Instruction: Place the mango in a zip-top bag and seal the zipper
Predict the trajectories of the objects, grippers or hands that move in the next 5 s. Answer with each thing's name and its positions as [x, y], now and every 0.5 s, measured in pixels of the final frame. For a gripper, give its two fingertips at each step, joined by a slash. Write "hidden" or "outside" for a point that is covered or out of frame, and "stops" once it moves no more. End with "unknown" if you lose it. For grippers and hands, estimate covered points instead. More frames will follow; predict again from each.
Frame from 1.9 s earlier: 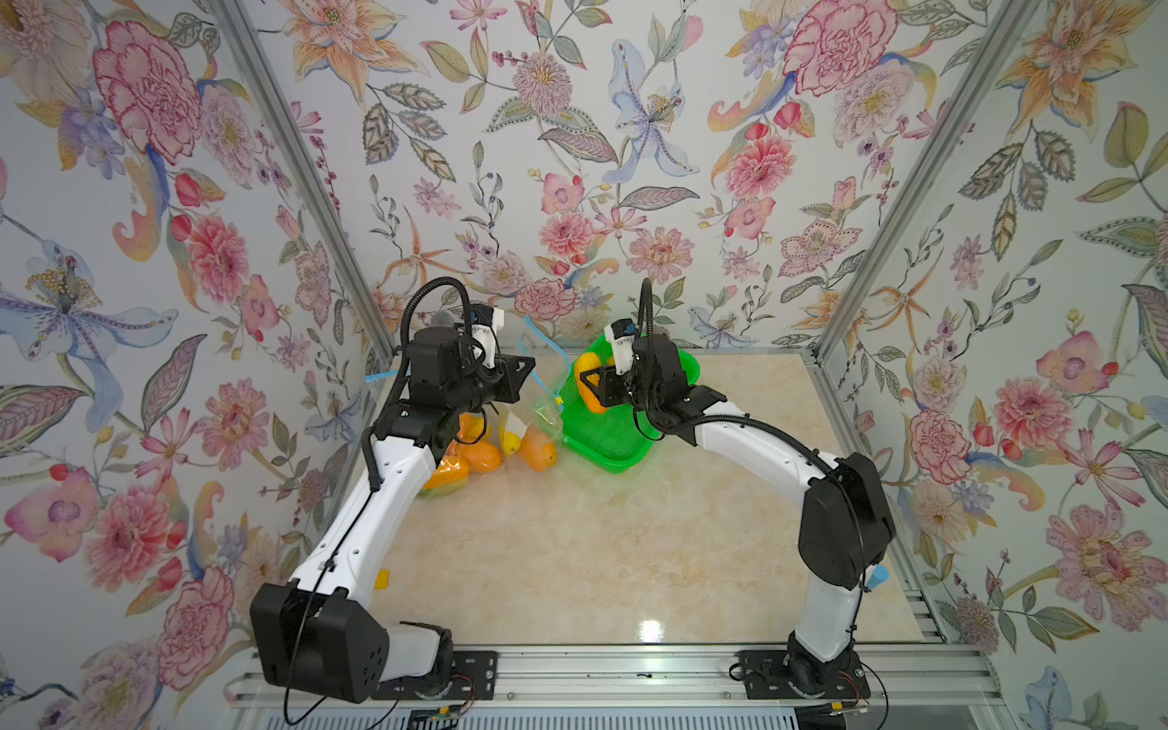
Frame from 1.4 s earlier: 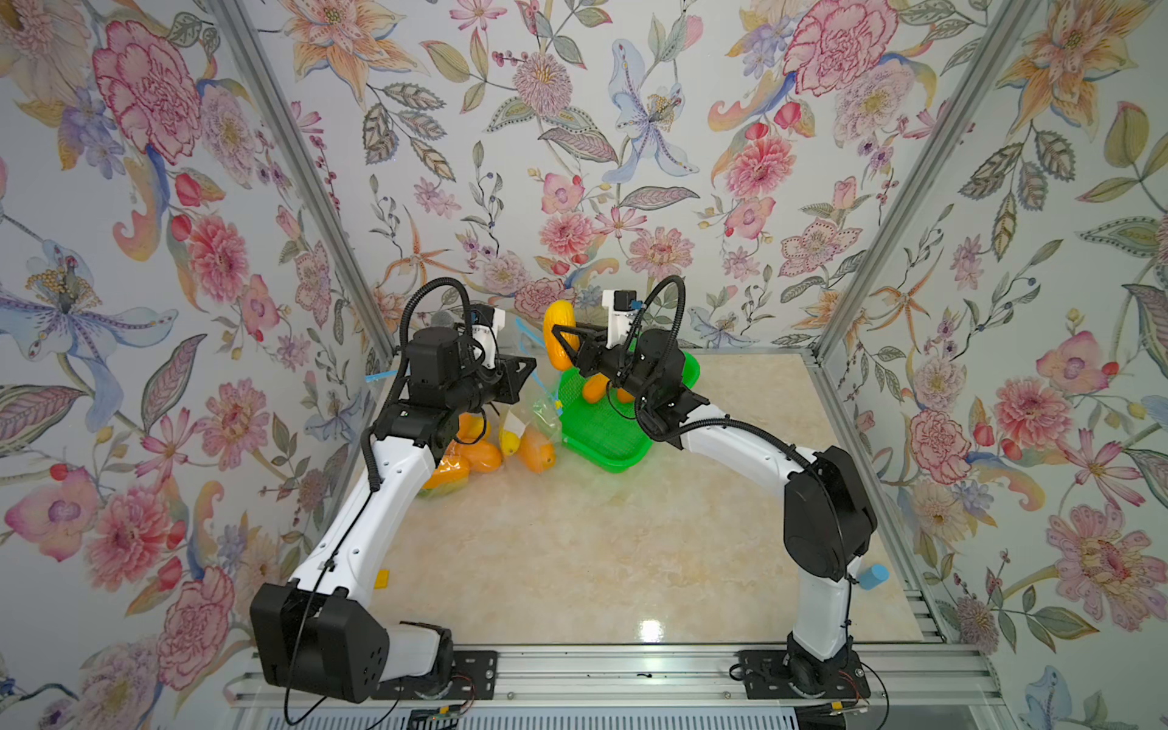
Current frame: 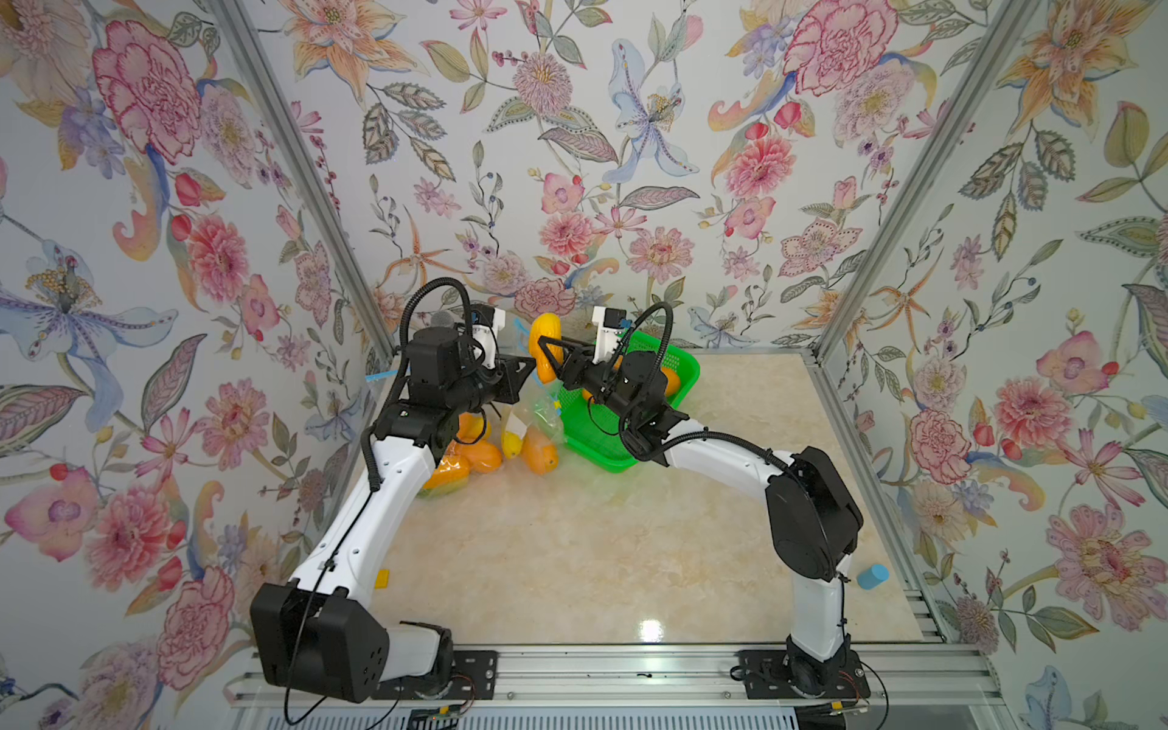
yellow-orange mango: [546, 347] [542, 367] [529, 389] [524, 440] [524, 440] [524, 440] [524, 440] [524, 440] [540, 442] [546, 442] [535, 443]
large orange mango: [653, 383] [653, 383] [650, 385] [642, 389] [642, 389] [649, 382] [662, 387] [681, 416] [684, 374] [591, 319] [558, 338]
small golden mango: [597, 385] hidden [597, 385] [597, 385] [597, 385] [605, 382] [619, 385] [630, 392] [635, 398] [637, 401] hidden
green plastic basket: [624, 401] [620, 401] [624, 401] [624, 400] [624, 400] [627, 397] [642, 394] [659, 398] [668, 403] stops
plump orange mango: [537, 451] [531, 453] [535, 453] [537, 456] [537, 456] [537, 456] [537, 456] [537, 456] [548, 460] [557, 460] [558, 464]
small yellow mango: [511, 438] [506, 436] [509, 440] [509, 443] [509, 443] [509, 443] [509, 443] [509, 443] [524, 443] [531, 443] [540, 427]
robot's left gripper: [533, 361]/[534, 362] [529, 360]/[529, 360] [528, 360]/[529, 360] [528, 364]/[529, 365] [529, 364]/[529, 364] [529, 364]/[529, 365] [529, 365]/[529, 365] [529, 365]/[530, 365] [560, 369]/[561, 369] [564, 372]/[564, 372] [546, 384]/[546, 384]
robot's right gripper: [544, 338]/[554, 338] [530, 369]/[551, 367] [525, 356]/[536, 352] [596, 359]/[628, 355] [615, 371]/[648, 389] [636, 365]/[661, 388] [648, 378]/[661, 387] [670, 428]/[686, 433] [669, 398]/[685, 399] [573, 348]/[587, 343] [543, 364]/[556, 360]

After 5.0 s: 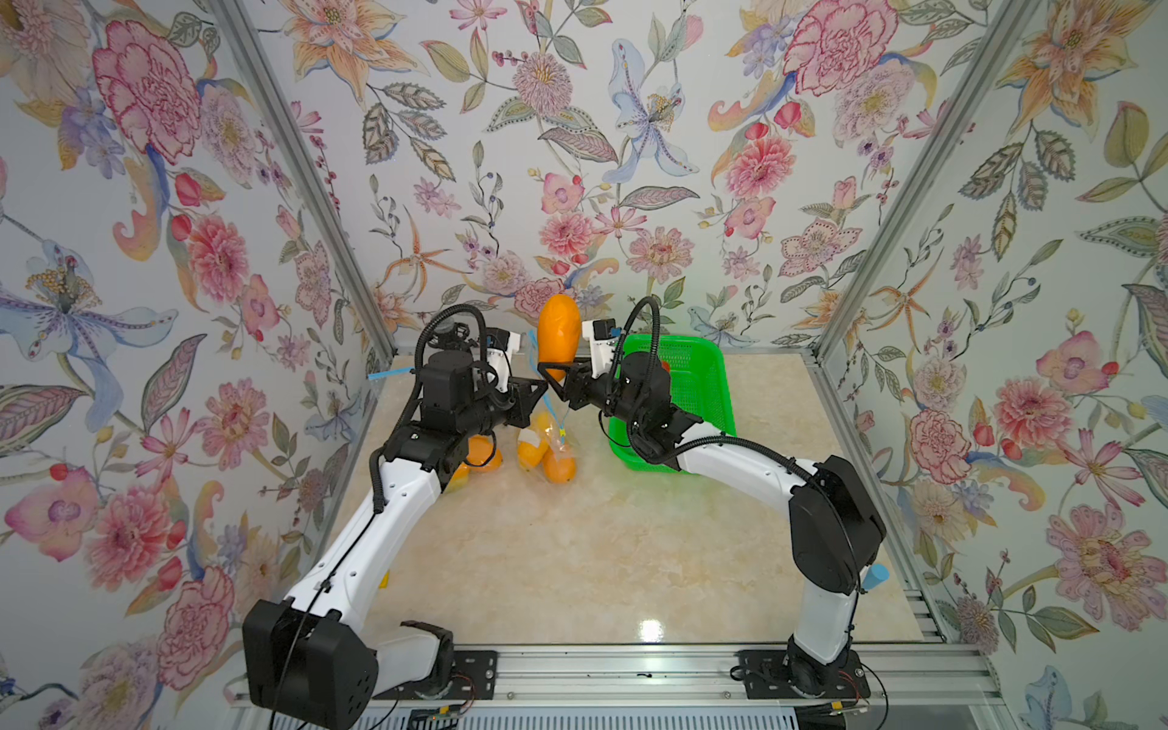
large orange mango: [558, 338] [550, 357] [545, 406] [546, 427] [553, 437] [560, 447] [564, 453] stops
small golden mango: hidden hidden [637, 401] [636, 397] [634, 385] [633, 374] [610, 382] [555, 421] [540, 431] stops
robot's right gripper: [543, 364]/[556, 360] [540, 386]/[557, 378] [537, 395]/[560, 378] [635, 363]/[665, 365] [621, 391]/[646, 393] [629, 400]/[643, 400] [595, 322]/[609, 319] [538, 367]/[558, 360] [625, 329]/[655, 331] [644, 377]/[666, 396] [645, 358]/[658, 378]

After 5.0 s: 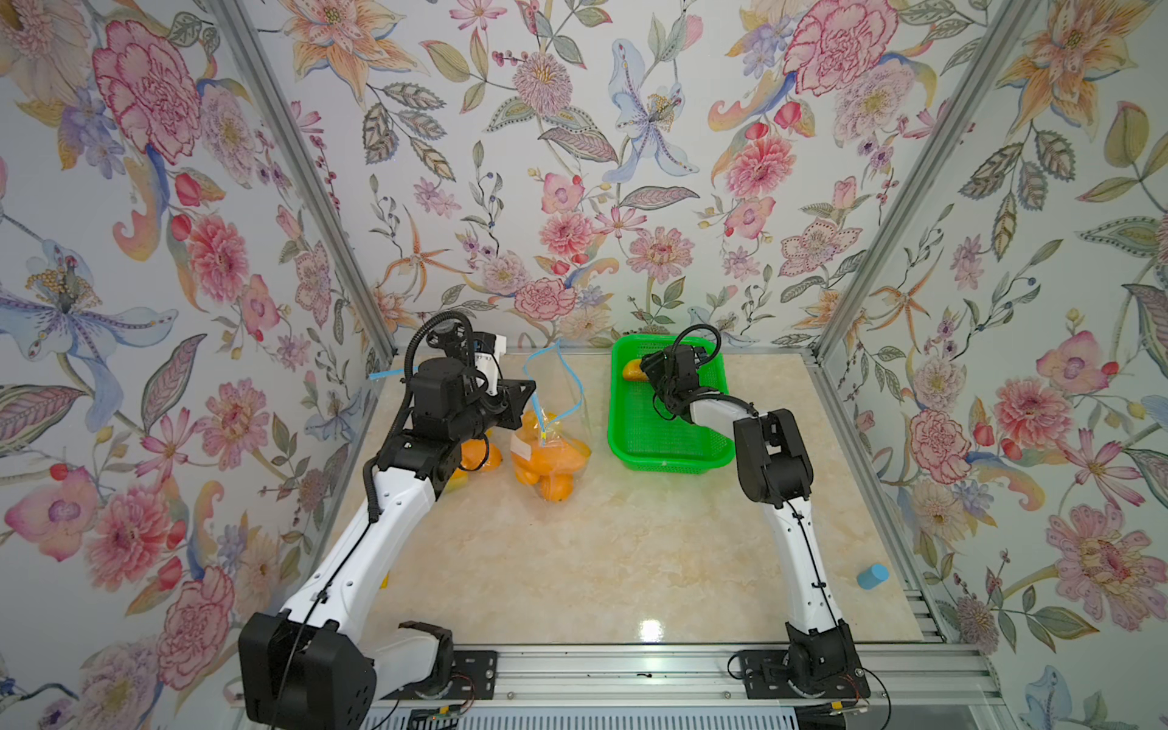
yellow-orange mango: [527, 465] [527, 465] [527, 465] [527, 465] [513, 456] [540, 476] [555, 482] [555, 482] [560, 484] [560, 484] [553, 477]
large orange mango: [560, 458] [558, 458] [558, 458] [558, 458] [548, 449] [573, 484] [586, 491] [588, 491] [589, 491] [588, 491] [574, 475]
small golden mango: [544, 433] [558, 431] [558, 431] [557, 430] [542, 427] [584, 449] [593, 462] [595, 462] [597, 460] [597, 460] [584, 448]
red and yellow mango: [644, 370] [644, 372] [615, 325] [551, 368] [551, 392] [580, 464] [604, 465] [608, 465] [610, 465] [610, 464] [597, 451]
clear zip-top bag with blue zipper: [551, 425] [551, 425] [551, 425] [551, 425] [544, 416] [575, 449] [589, 453] [589, 454] [595, 456] [595, 455] [586, 443]
plump orange mango: [555, 482] [555, 482] [555, 482] [554, 481] [538, 474] [557, 502] [569, 509] [569, 509] [573, 511] [572, 509] [561, 499]
robot's left gripper: [533, 384]/[534, 384] [532, 383]/[533, 383] [532, 383]/[533, 384] [532, 383]/[532, 383] [532, 369]/[533, 370] [568, 402]/[568, 403] [574, 404]/[575, 404] [572, 388]/[587, 405] [537, 417]/[575, 457] [554, 440]/[571, 456] [565, 424]/[566, 425]
robot's right gripper: [645, 358]/[658, 378] [650, 365]/[656, 374] [620, 318]/[629, 319] [543, 366]/[562, 354] [632, 353]/[656, 311] [617, 385]/[625, 334] [617, 408]/[615, 387] [616, 391]/[616, 390] [616, 386]/[616, 385] [615, 386]/[615, 385] [624, 387]/[627, 368]

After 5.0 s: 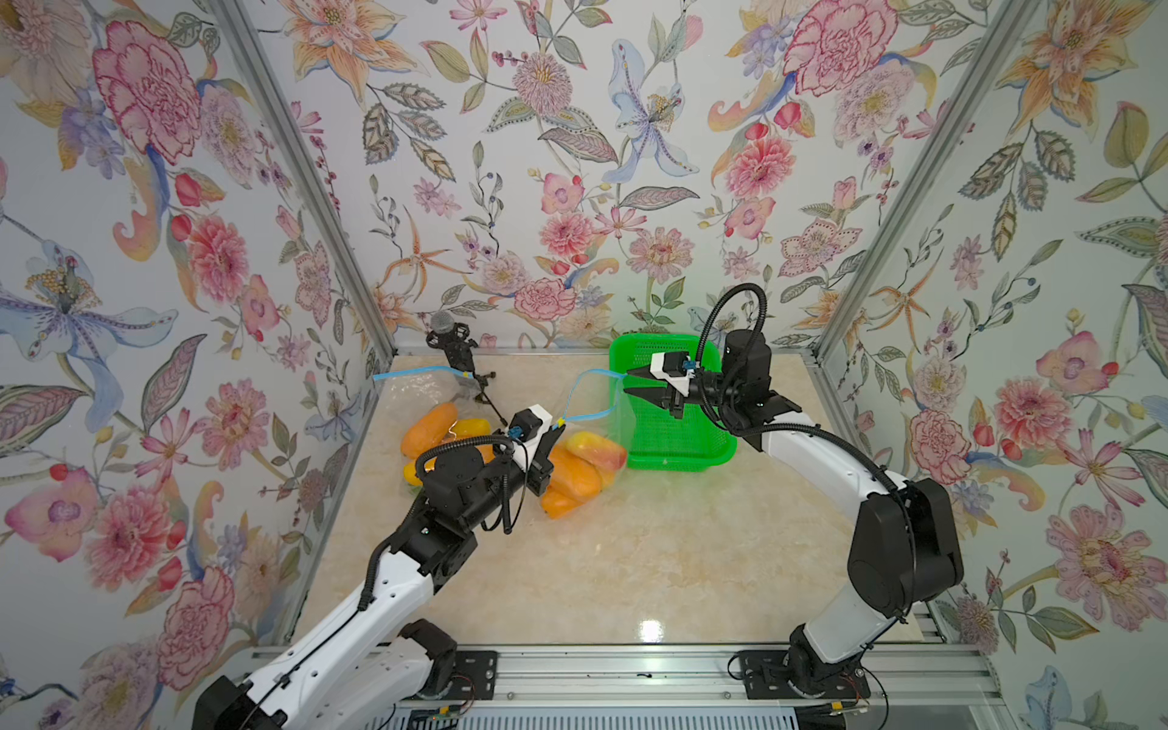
yellow-orange mango: [553, 476] [553, 492] [553, 496] [551, 493] [553, 488] [552, 485] [547, 478] [537, 463] [522, 438] stops
large orange mango: [573, 474] [582, 486] [584, 489] [581, 489] [579, 484] [573, 473] [566, 465] [554, 449] [540, 428] stops
small golden mango: [584, 447] [587, 459] [588, 462] [588, 463] [593, 472] [599, 489] [594, 482] [581, 462] [563, 412] stops
red and yellow mango: [597, 451] [598, 454] [602, 456] [604, 458] [607, 458] [613, 464] [604, 451] [591, 432] [567, 401] stops
clear zip-top bag with blue zipper: [586, 442] [584, 459] [586, 464] [586, 465] [588, 465] [586, 457] [584, 444] [571, 425] [542, 406] stops
plump orange mango: [560, 498] [570, 517] [573, 520] [566, 518] [561, 511] [552, 498] [546, 492] [537, 469] [537, 399] stops
small yellow mango: hidden hidden hidden hidden hidden [576, 506] [571, 501] [561, 488] [545, 454] stops
robot's left gripper: [564, 426]/[565, 427] [576, 423]/[577, 423] [585, 427]/[586, 428] [584, 430]/[585, 430] [579, 429]/[580, 430] [563, 414]/[564, 415] [544, 398]/[545, 398] [530, 354]/[531, 355] [520, 344]/[531, 344] [437, 404]/[488, 398] [402, 470]/[451, 461]
robot's right gripper: [624, 388]/[627, 373] [588, 426]/[585, 391] [576, 439]/[572, 417] [580, 432]/[579, 425] [583, 423]/[583, 421] [608, 405]/[608, 402] [653, 398]/[654, 396] [654, 390]/[676, 360] [721, 429]/[768, 411] [749, 468]/[799, 468] [750, 466]/[798, 468]

